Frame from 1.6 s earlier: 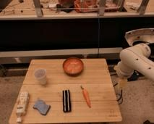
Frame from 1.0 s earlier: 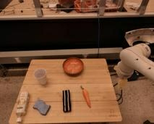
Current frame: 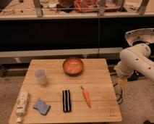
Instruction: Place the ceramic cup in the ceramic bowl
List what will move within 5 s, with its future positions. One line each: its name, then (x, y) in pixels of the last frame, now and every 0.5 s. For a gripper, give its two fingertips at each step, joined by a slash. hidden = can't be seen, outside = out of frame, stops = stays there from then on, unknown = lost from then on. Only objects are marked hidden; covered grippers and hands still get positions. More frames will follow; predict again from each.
robot's right gripper: (119, 89)/(115, 72) (109, 84)/(104, 67) (102, 81)/(96, 64) (96, 78)/(89, 62) (88, 76)/(80, 61) (83, 75)/(73, 60) (79, 73)/(67, 59) (75, 71)/(62, 58) (73, 70)/(59, 58) (70, 69)/(55, 59) (68, 69)/(52, 61)

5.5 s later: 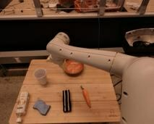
robot's right gripper: (64, 70)/(49, 63) (61, 71)/(45, 65) (59, 71)/(43, 68) (58, 73)/(42, 70) (57, 75)/(41, 74) (56, 77)/(41, 75) (55, 78)/(40, 77) (55, 78)/(40, 77) (54, 79)/(40, 78) (50, 79)/(44, 79) (47, 79)/(46, 79)

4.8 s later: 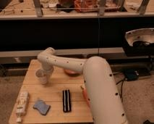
translucent white cup: (42, 76) (41, 75) (42, 73) (46, 69) (52, 66) (57, 63) (62, 62) (65, 63) (67, 63) (68, 64) (68, 64)
robot's right gripper: (48, 79)/(46, 79) (47, 78)/(46, 78) (49, 76)/(48, 76) (54, 73)/(52, 73) (57, 71)/(55, 71) (63, 68)/(62, 67) (68, 67)/(67, 67) (71, 68)/(70, 68) (73, 69)/(71, 68) (73, 69)/(72, 68) (74, 69)/(70, 68)

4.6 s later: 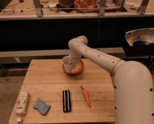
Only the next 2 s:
robot's right gripper: (73, 69)/(71, 68) (74, 69)/(70, 68) (75, 70)/(70, 68) stops

